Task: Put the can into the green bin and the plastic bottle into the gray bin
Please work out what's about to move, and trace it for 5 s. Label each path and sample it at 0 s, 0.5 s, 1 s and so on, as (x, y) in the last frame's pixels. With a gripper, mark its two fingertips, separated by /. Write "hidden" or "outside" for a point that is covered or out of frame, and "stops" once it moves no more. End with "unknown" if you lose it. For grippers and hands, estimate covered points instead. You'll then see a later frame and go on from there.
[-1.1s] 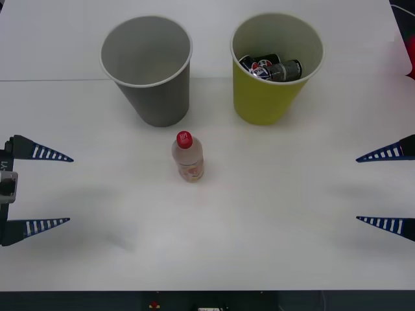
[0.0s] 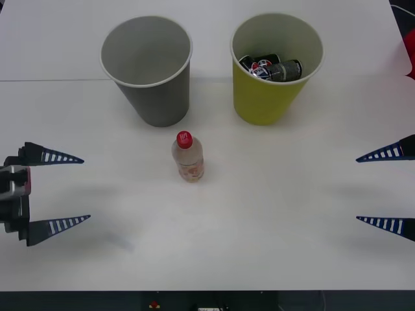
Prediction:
plastic bottle with red cap: (188, 157) (188, 157) (188, 157) (188, 157) (188, 157) (188, 157) (189, 157) (191, 155) (178, 161) (164, 146) (140, 113)
robot's left gripper: (86, 216)/(80, 165) (105, 210)/(93, 167) (133, 200)/(119, 162) (162, 188)/(147, 156) (183, 178)/(169, 145) (203, 174)/(188, 142) (206, 166)/(195, 145) (204, 164)/(201, 156) (189, 168)/(186, 161) (179, 157)/(174, 150) (157, 129)/(151, 123)

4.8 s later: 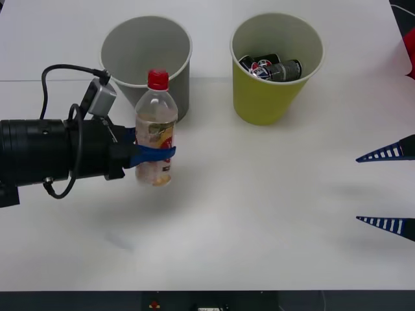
plastic bottle with red cap: (156, 132) (118, 85) (98, 47) (106, 22) (117, 24) (130, 50) (143, 76) (148, 83) (149, 79) stops
robot's left gripper: (169, 143)/(164, 137) (140, 103)/(134, 97) (96, 53)/(90, 48) (111, 21)/(104, 18) (132, 14)/(126, 11) (133, 19)/(124, 15) (141, 25)/(113, 10) (120, 45)/(104, 24) (84, 91)/(83, 56) (55, 138)/(59, 97) (54, 179)/(58, 133)

